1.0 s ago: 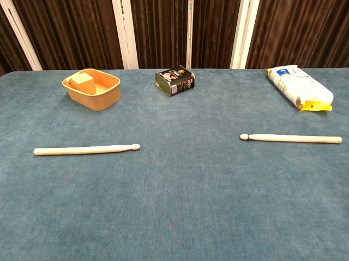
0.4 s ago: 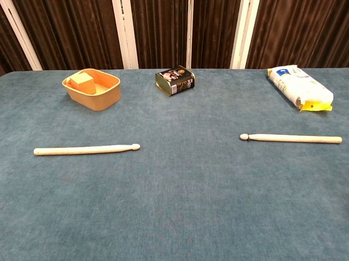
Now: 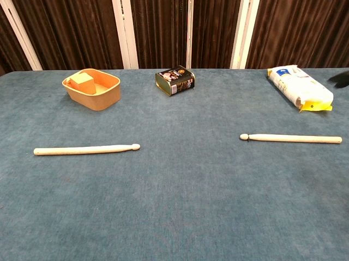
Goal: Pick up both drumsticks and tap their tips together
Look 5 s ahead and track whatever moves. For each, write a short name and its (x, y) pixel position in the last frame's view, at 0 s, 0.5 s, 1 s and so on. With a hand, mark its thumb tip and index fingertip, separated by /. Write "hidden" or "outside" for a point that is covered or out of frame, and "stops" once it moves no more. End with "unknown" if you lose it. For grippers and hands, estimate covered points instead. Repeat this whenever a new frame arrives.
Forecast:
wooden drumstick: (291, 139) (291, 139) (291, 139) (291, 139) (291, 139) (290, 138) (287, 137) (276, 117) (274, 95) (275, 89) (280, 89)
left robot hand: outside outside outside outside outside outside outside outside outside (21, 113)/(40, 96) (50, 139)/(66, 124)
right robot hand: (348, 117)/(329, 80) (307, 130)/(290, 101) (307, 136)/(298, 117) (310, 142)/(304, 125) (313, 144)/(310, 131) (313, 145)/(312, 135) (312, 145)/(312, 137) (303, 129)/(304, 121) (303, 110)/(304, 101) (304, 104)/(305, 94) (309, 104)/(310, 94)

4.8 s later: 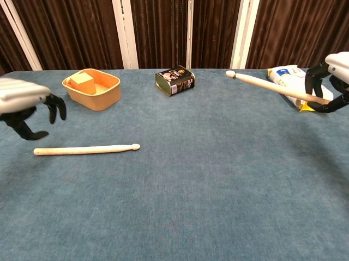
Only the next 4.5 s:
wooden drumstick: (279, 89) (281, 89) (284, 89) (285, 88) (285, 88) (279, 81) (254, 48) (232, 32) (221, 35) (219, 34)
wooden drumstick: (87, 150) (87, 150) (87, 150) (85, 149) (82, 148) (101, 111) (131, 65) (148, 34) (149, 33) (153, 38)
left robot hand: (47, 133)/(64, 119) (54, 146)/(69, 133) (62, 155)/(74, 144) (71, 157)/(78, 147) (74, 158)/(79, 146) (89, 124)/(95, 110) (119, 86)/(114, 75) (138, 58)/(126, 50) (142, 57)/(129, 49) (143, 64)/(130, 56)
right robot hand: (308, 104)/(309, 94) (311, 105)/(312, 95) (313, 104)/(314, 95) (315, 104)/(316, 94) (315, 103)/(316, 94) (308, 97)/(309, 87) (278, 76)/(281, 64) (258, 62)/(262, 49) (254, 60)/(258, 47) (253, 59)/(257, 47)

